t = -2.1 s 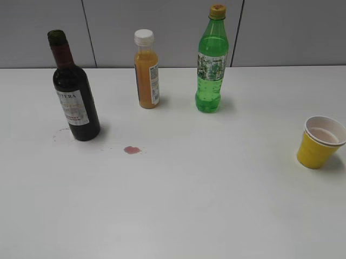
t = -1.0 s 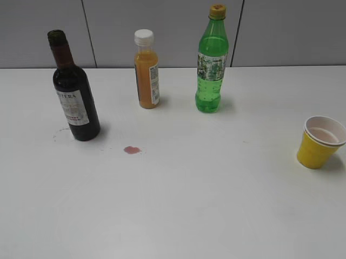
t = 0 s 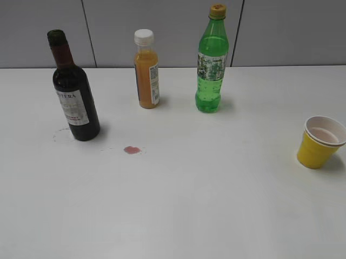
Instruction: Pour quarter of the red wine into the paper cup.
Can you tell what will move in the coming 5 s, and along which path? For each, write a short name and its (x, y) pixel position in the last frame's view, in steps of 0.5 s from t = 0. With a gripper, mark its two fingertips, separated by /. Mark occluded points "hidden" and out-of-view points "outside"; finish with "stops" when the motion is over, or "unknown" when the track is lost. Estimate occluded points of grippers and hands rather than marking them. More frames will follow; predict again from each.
robot's right gripper: outside outside (324, 152)/outside (323, 155)/outside (316, 159)/outside (308, 153)/(342, 152) (303, 160)/(335, 160) (297, 159)/(327, 159) (295, 155)/(323, 155) (293, 155)/(321, 154) (292, 151)/(319, 150)

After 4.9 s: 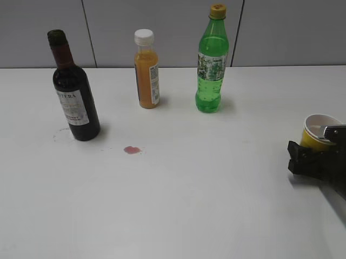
yellow paper cup: (319, 140) (318, 139) (285, 123) (216, 113) (168, 124) (159, 131) (156, 134) (154, 137) stops
robot's right gripper: (292, 151)/(320, 150) (295, 150)/(317, 150) (263, 136)/(281, 129) (194, 132)/(202, 117) (148, 154)/(152, 137) (142, 149)/(147, 133) (140, 161)/(143, 145) (141, 169)/(144, 144) (183, 152)/(193, 130) (252, 72)/(279, 65) (277, 75)/(304, 74)

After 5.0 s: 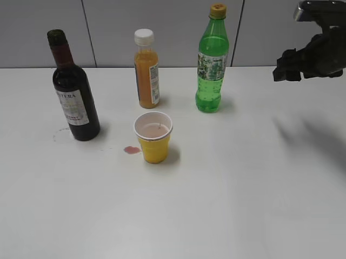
robot's left gripper: outside outside outside outside outside outside outside outside outside outside outside/(12, 81)
robot's right gripper: (280, 74)/(307, 72) outside outside outside outside stops

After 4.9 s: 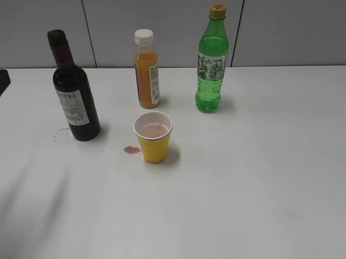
red wine bottle: (74, 89) (74, 89) (74, 89) (74, 89) (74, 89) (74, 89) (74, 89) (73, 89) (68, 87) (71, 75) (73, 67)
robot's left gripper: outside (22, 97)/(54, 107) (38, 118)/(69, 126) (53, 106)/(83, 114) (66, 85)/(94, 95) (76, 93)/(101, 102) (77, 95)/(99, 103) (78, 95)/(98, 103) (74, 94)/(95, 103) (73, 81)/(96, 94) (62, 66)/(85, 85)

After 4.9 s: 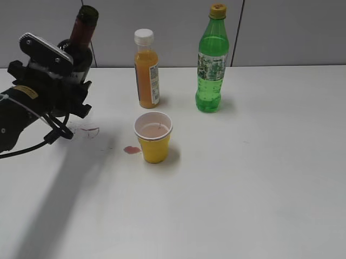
red wine bottle: (72, 66) (79, 74) (77, 75) (73, 77) (70, 96) (75, 99) (77, 101) (78, 101) (80, 89) (81, 77) (83, 69)
robot's left gripper: (61, 66)/(85, 84) (65, 72)/(84, 95) (61, 62)/(74, 88) (57, 64)/(68, 90) (56, 79)/(64, 105) (61, 80)/(67, 107) (68, 81)/(70, 107) (68, 82)/(70, 108) (69, 84)/(71, 110) (78, 91)/(96, 113) (76, 73)/(102, 76)

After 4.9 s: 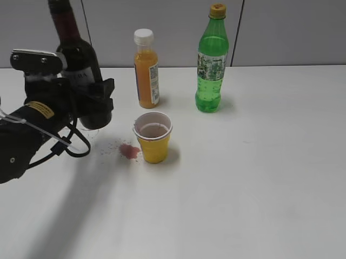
red wine bottle: (82, 69) (86, 71) (91, 74) (95, 76) stops
robot's left gripper: (81, 77)/(108, 83) (68, 58)/(92, 63) (95, 76)/(115, 83) (97, 82)/(117, 89) (92, 70)/(117, 79) (74, 46)/(103, 58) (38, 13)/(72, 29) outside outside outside outside

